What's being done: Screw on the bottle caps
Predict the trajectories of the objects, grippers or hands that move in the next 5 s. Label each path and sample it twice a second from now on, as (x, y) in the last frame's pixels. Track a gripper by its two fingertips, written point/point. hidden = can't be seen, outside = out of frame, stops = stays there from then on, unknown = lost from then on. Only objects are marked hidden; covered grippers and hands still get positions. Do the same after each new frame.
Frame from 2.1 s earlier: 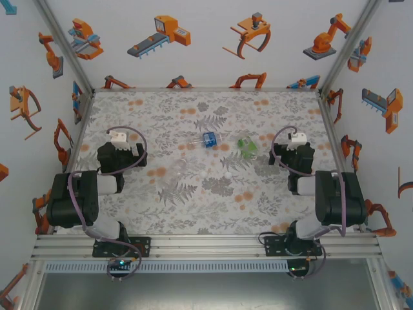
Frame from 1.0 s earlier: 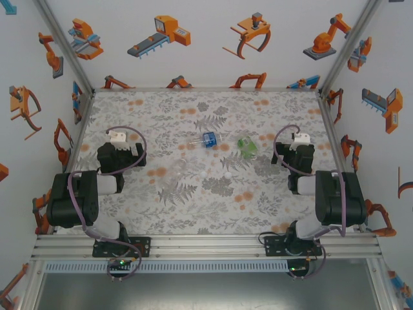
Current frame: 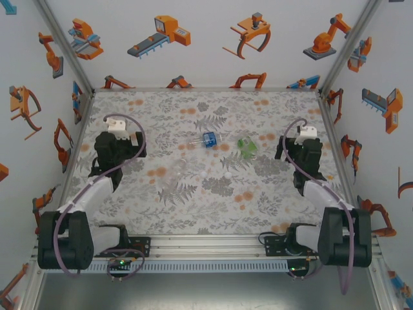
clear bottle with green label: (247, 147) (247, 147) (247, 147) (247, 147) (243, 148) (228, 157) (213, 165) (206, 163) (203, 163) (199, 164) (193, 161)
robot's left gripper: (121, 133)/(143, 134) (115, 130)/(137, 126) (118, 141)/(139, 138) (119, 141)/(140, 138) (129, 141)/(149, 140) (177, 127)/(188, 133) (205, 141)/(210, 148) (212, 157)/(216, 160) (213, 161)/(215, 163) (212, 159)/(214, 163) (200, 154)/(203, 163)
robot's right gripper: (282, 138)/(302, 140) (260, 150)/(279, 146) (244, 145)/(258, 137) (244, 149)/(253, 144) (241, 146)/(249, 139) (221, 158)/(225, 146) (208, 172)/(208, 158) (204, 172)/(202, 158) (204, 172)/(201, 158) (205, 170)/(203, 150) (205, 160)/(214, 138)

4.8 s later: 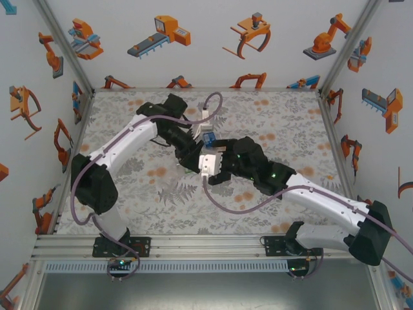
clear bottle with green label: (195, 165) (191, 156) (187, 152) (188, 145) (196, 137) (204, 132) (207, 130) (208, 129) (197, 130) (188, 135) (185, 142)
robot's left gripper: (205, 156)/(208, 163) (195, 147)/(198, 158) (193, 146)/(195, 159) (189, 136)/(193, 150) (199, 131)/(199, 144) (211, 127)/(208, 140) (217, 125)/(214, 139) (220, 134)/(218, 145) (208, 133)/(208, 144) (196, 134)/(199, 145) (187, 143)/(190, 153)
robot's right gripper: (204, 167)/(207, 145) (208, 147)/(223, 134) (212, 143)/(222, 146) (226, 150)/(236, 155) (221, 136)/(228, 130) (211, 124)/(214, 112) (212, 121)/(215, 110) (210, 124)/(212, 112) (212, 128)/(217, 116) (224, 141)/(234, 137) (238, 165)/(249, 164)

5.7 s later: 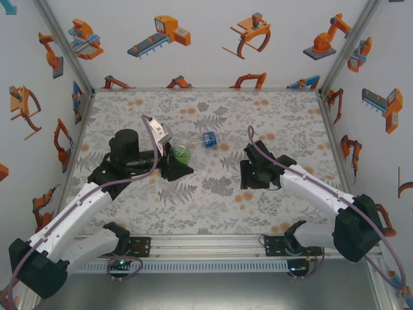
clear bottle with green label: (181, 152) (184, 152) (185, 152) (186, 152) (187, 152) (189, 152) stops
robot's left gripper: (189, 151)/(193, 160) (191, 152)/(195, 161) (192, 152)/(196, 161) (193, 152)/(197, 161) (193, 152)/(198, 160) (194, 152)/(199, 160) stops
robot's right gripper: (242, 176)/(253, 177) (244, 178)/(254, 178) (244, 179)/(254, 179) (244, 179)/(254, 179) (244, 179)/(254, 179) (244, 181)/(253, 180) (237, 179)/(241, 180) (232, 177)/(236, 178) (241, 178)/(249, 180) (237, 177)/(248, 176) (230, 177)/(241, 176)

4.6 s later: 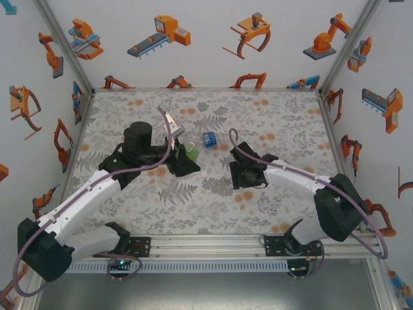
clear bottle with green label: (191, 151) (190, 151) (190, 152) (190, 153) (190, 155) (190, 157) (191, 162) (193, 169) (196, 172) (197, 173) (196, 176)
white bottle cap: (228, 175) (228, 175) (229, 176) hidden hidden hidden (228, 168) (222, 166) (219, 172) (218, 173) (216, 175)
robot's left gripper: (196, 150)/(201, 158) (196, 150)/(200, 158) (195, 151)/(200, 159) (196, 151)/(201, 159) (196, 152)/(201, 159) (194, 158)/(199, 167) (197, 159)/(200, 172) (203, 170)/(203, 183) (207, 173)/(206, 186) (207, 175)/(206, 188) (206, 177)/(205, 191)
robot's right gripper: (234, 177)/(246, 175) (230, 177)/(240, 176) (231, 177)/(240, 176) (231, 179)/(240, 178) (232, 178)/(239, 177) (228, 171)/(236, 169) (224, 162)/(229, 156) (216, 164)/(219, 155) (213, 171)/(215, 162) (213, 173)/(214, 163) (211, 177)/(211, 167)

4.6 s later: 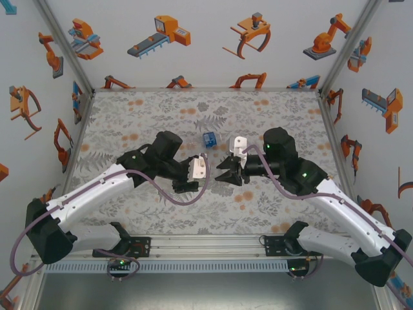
clear bottle with green label: (197, 173) (196, 176) (194, 178) (194, 178) (197, 173) (200, 168) (203, 163) (204, 162) (205, 162) (204, 167) (202, 177)
white bottle cap: (217, 173) (216, 176) (213, 176) (210, 174) (210, 164) (213, 155) (213, 149) (215, 147) (214, 147) (213, 153) (216, 167)
robot's left gripper: (207, 175)/(206, 188) (206, 177)/(204, 191) (205, 181)/(203, 194) (205, 179)/(204, 192) (206, 172)/(207, 186) (209, 166)/(212, 179) (210, 161)/(214, 173) (211, 160)/(216, 171) (210, 162)/(215, 172) (212, 165)/(215, 178) (212, 175)/(212, 188)
robot's right gripper: (212, 173)/(213, 163) (212, 178)/(211, 167) (211, 185)/(208, 174) (207, 173)/(208, 164) (214, 152)/(219, 154) (220, 142)/(225, 146) (221, 135)/(227, 137) (220, 134)/(226, 136) (220, 135)/(226, 138) (218, 139)/(233, 140) (215, 160)/(223, 146)

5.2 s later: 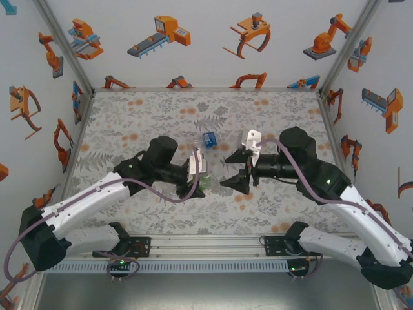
robot's right gripper: (218, 174)/(222, 156) (214, 179)/(215, 162) (212, 176)/(213, 164) (212, 179)/(212, 166) (211, 174)/(212, 165) (216, 160)/(221, 162) (216, 158)/(227, 161) (218, 170)/(226, 156) (218, 182)/(221, 164) (214, 177)/(215, 165) (213, 171)/(216, 164)

